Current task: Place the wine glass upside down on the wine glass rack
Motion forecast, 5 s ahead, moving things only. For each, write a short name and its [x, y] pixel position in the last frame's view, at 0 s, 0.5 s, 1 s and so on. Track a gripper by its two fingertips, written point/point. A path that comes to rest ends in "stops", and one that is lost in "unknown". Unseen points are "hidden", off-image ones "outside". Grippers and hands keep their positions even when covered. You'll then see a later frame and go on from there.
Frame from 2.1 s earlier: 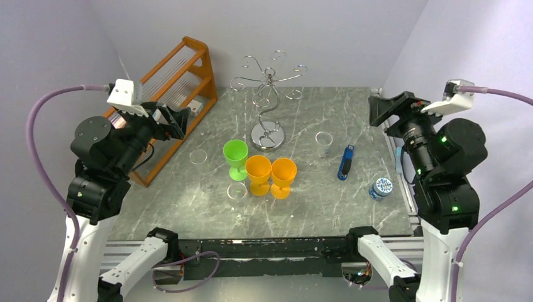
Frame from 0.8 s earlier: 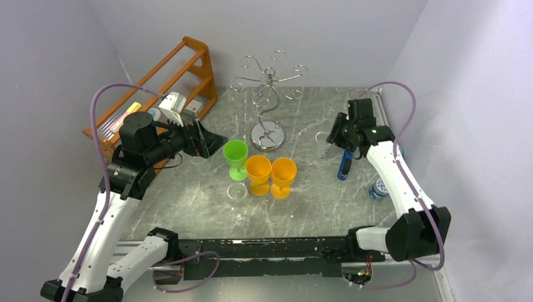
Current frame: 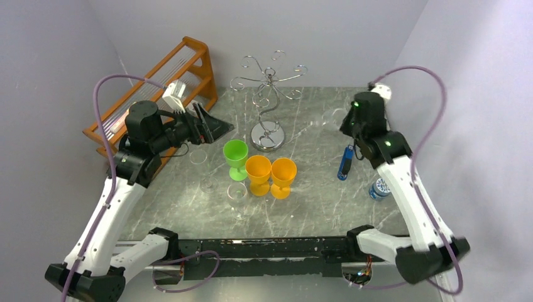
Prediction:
clear wine glass: [330, 120] [330, 89] [317, 84] [312, 87] [307, 88] [295, 88] [295, 112] [301, 138] [303, 151] [305, 151] [313, 137]
robot's left gripper: [218, 126]/[233, 126] [235, 91]/[246, 89] [282, 89]/[289, 84] [293, 72]/[297, 73] [291, 68]/[292, 68] [282, 67]/[283, 67] [294, 93]/[294, 93] [309, 131]/[309, 132] [311, 138]/[311, 138] [311, 138]/[312, 140] [283, 118]/[297, 138]
robot's right gripper: [347, 120]/[347, 120] [356, 97]/[356, 97] [341, 94]/[341, 94] [333, 99]/[333, 99] [331, 102]/[331, 102] [329, 123]/[334, 122] [341, 125]/[358, 122] [304, 140]/[310, 128] [301, 147]/[301, 142] [299, 147]/[299, 147] [313, 122]/[313, 122]

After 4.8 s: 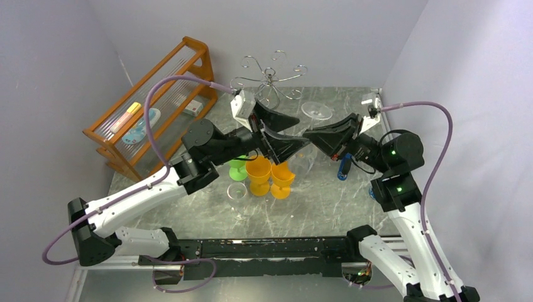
clear wine glass: [307, 143] [325, 124] [310, 114] [298, 112] [290, 117] [287, 118] [290, 118] stops
robot's left gripper: [299, 120]/[309, 140] [238, 116]/[261, 132] [242, 130]/[265, 144] [241, 131]/[263, 145] [235, 131]/[259, 144] [235, 132]/[258, 145] [235, 134]/[258, 146] [232, 133]/[256, 144] [231, 133]/[256, 144] [231, 134]/[255, 147] [279, 165]/[291, 185]
robot's right gripper: [305, 132]/[305, 132] [324, 113]/[324, 113] [308, 101]/[308, 101] [295, 98]/[295, 98] [286, 104]/[286, 104] [282, 105]/[282, 105] [288, 107]/[288, 107] [291, 103]/[291, 103] [287, 107]/[292, 104] [295, 117]/[307, 111] [309, 144]/[320, 146]

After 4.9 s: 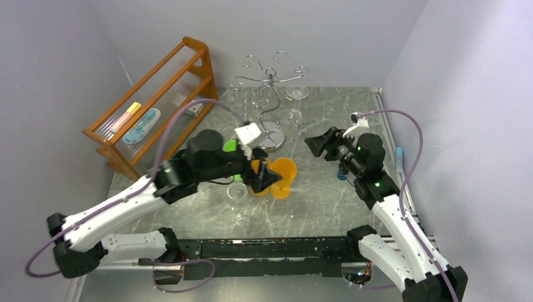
orange plastic wine glass: [283, 177] [283, 177] [283, 178] [299, 168] [305, 149] [304, 142] [305, 140] [310, 145] [321, 137] [320, 136] [315, 140]
robot's left gripper: [269, 157]/[282, 178] [296, 167]/[309, 183] [293, 179]/[298, 183] [306, 174]/[307, 174] [307, 158]/[307, 158] [306, 152]/[306, 152] [307, 153]/[309, 155] [280, 156]/[299, 173] [268, 143]/[291, 158] [270, 120]/[286, 124] [294, 127]/[297, 126]
robot's right gripper: [306, 139]/[318, 140] [313, 160]/[321, 168] [312, 162]/[319, 171] [317, 158]/[322, 168] [322, 146]/[321, 157] [315, 135]/[313, 143] [315, 136]/[315, 136] [322, 134]/[322, 134] [334, 122]/[334, 122] [326, 123]/[326, 123] [312, 133]/[312, 133]

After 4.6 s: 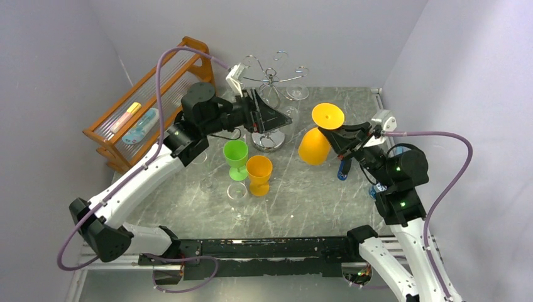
orange plastic wine glass: [320, 135] [313, 142] [306, 149] [299, 144] [281, 135] [227, 115] [230, 106] [243, 96] [247, 91] [243, 87] [237, 92]
robot's left gripper: [281, 119]/[291, 121] [297, 130]/[299, 128] [305, 136]/[305, 135] [304, 137]/[304, 137] [276, 132]/[276, 132] [223, 110]/[224, 110] [230, 100]/[230, 100] [240, 87]/[240, 87] [244, 82]/[244, 82] [238, 76]/[238, 75] [232, 83]/[232, 82]
robot's right gripper: [322, 124]/[322, 124] [310, 135]/[310, 135] [305, 141]/[305, 141] [304, 148]/[311, 133] [311, 151]/[323, 133] [317, 147]/[330, 131] [317, 145]/[331, 131] [319, 144]/[334, 131] stops

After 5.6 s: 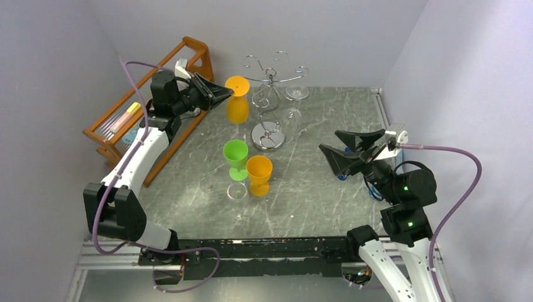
orange plastic wine glass: [259, 174] [259, 174] [259, 174] [259, 174] [259, 174] [263, 177] [274, 171] [289, 158] [295, 157] stops
robot's left gripper: [232, 93]/[233, 91] [223, 109]/[231, 102] [221, 134]/[235, 139] [263, 162]/[275, 179] [267, 168]/[281, 183] [270, 181]/[270, 181] [290, 175]/[290, 176] [296, 166]/[297, 167] [300, 169]/[300, 169] stops
robot's right gripper: [322, 144]/[336, 131] [323, 141]/[337, 131] [312, 142]/[323, 140] [311, 145]/[321, 147] [311, 155]/[319, 161] [311, 157]/[319, 165] [312, 156]/[316, 164] [306, 155]/[306, 166] [306, 155]/[305, 159] [304, 154]/[304, 157] [303, 153]/[303, 154]

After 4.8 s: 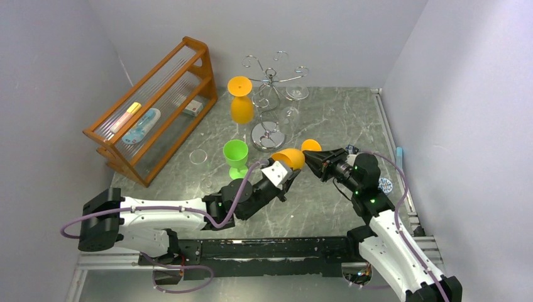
orange plastic wine glass: [295, 156] [300, 155] [305, 155] [308, 156] [303, 162] [300, 165] [297, 157] [284, 150] [284, 151] [296, 145] [309, 139]
robot's left gripper: [301, 169]/[301, 169] [296, 166]/[307, 178] [279, 163]/[299, 182] [288, 143]/[307, 155] [292, 144]/[305, 145] [299, 151]/[304, 150] [299, 148]/[299, 148] [286, 143]/[286, 143] [283, 146]/[283, 146] [283, 147]/[283, 147] [272, 147]/[283, 147]
robot's right gripper: [303, 152]/[303, 156] [304, 153]/[304, 153] [311, 147]/[311, 147] [317, 145]/[317, 145] [309, 153]/[309, 153] [302, 159]/[302, 159] [299, 163]/[307, 151] [297, 162]/[305, 152] [295, 149]/[299, 149] [293, 147]/[293, 147] [301, 139]/[301, 139]

